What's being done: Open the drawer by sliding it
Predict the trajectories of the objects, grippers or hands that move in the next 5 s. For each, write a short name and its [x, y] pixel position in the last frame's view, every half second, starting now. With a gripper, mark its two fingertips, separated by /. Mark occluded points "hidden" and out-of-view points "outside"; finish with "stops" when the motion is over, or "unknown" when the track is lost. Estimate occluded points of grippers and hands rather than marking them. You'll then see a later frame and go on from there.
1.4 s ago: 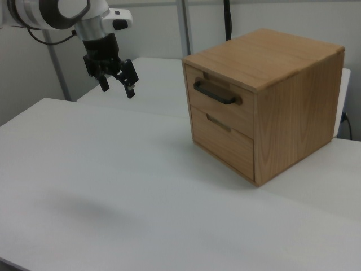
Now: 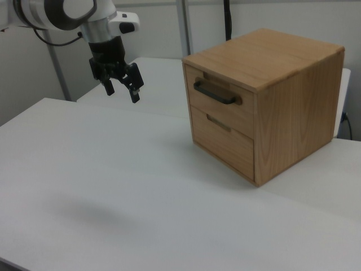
wooden drawer with black handle: [254, 89] [254, 89] [254, 89] [254, 89] [254, 89] [251, 90] [236, 98] [220, 105] [199, 113] [180, 120] [180, 120]
gripper: [136, 101]/[113, 95] [143, 93]/[139, 75] [175, 83]/[178, 67] [198, 94]/[202, 80] [214, 107]/[219, 94] [218, 104]/[220, 97] [214, 105]/[216, 99] [178, 122]/[180, 116] [144, 132]/[147, 127] [123, 136]/[129, 121] [113, 111]/[118, 85]

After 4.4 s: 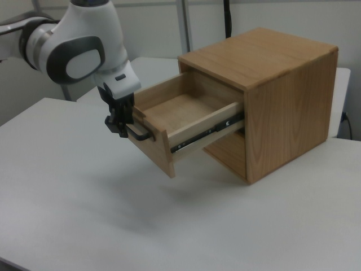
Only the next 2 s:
gripper: [126, 137]/[131, 125] [114, 114]/[121, 89] [99, 103]/[93, 83] [109, 108]/[91, 97] [119, 107]/[97, 102]

